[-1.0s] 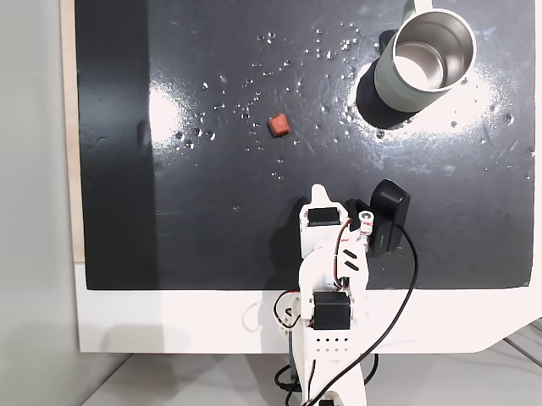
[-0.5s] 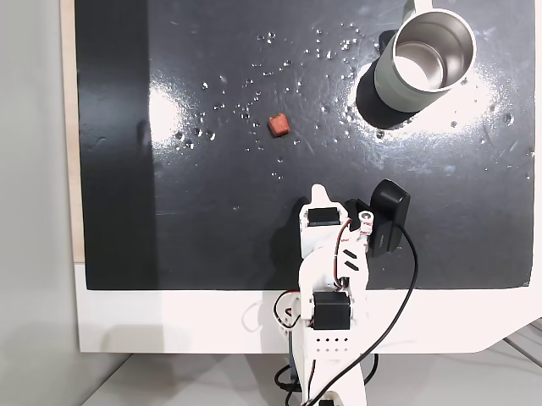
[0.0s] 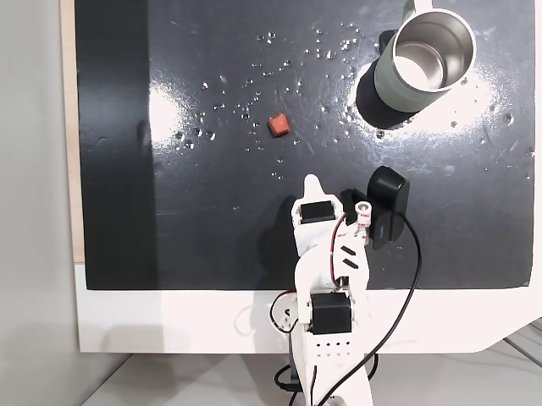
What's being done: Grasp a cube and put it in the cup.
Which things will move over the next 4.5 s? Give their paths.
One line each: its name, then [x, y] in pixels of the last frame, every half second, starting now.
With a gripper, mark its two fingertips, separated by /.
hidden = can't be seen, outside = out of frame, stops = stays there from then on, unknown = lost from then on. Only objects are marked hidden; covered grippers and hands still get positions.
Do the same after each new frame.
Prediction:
gripper: [317, 177]/[317, 177] [301, 142]/[301, 142] [297, 123]/[297, 123] [294, 128]/[289, 105] [295, 137]/[287, 104] [288, 138]/[280, 109] [286, 137]/[284, 129] [286, 136]/[284, 130] [294, 125]/[293, 118] [372, 96]/[372, 87]

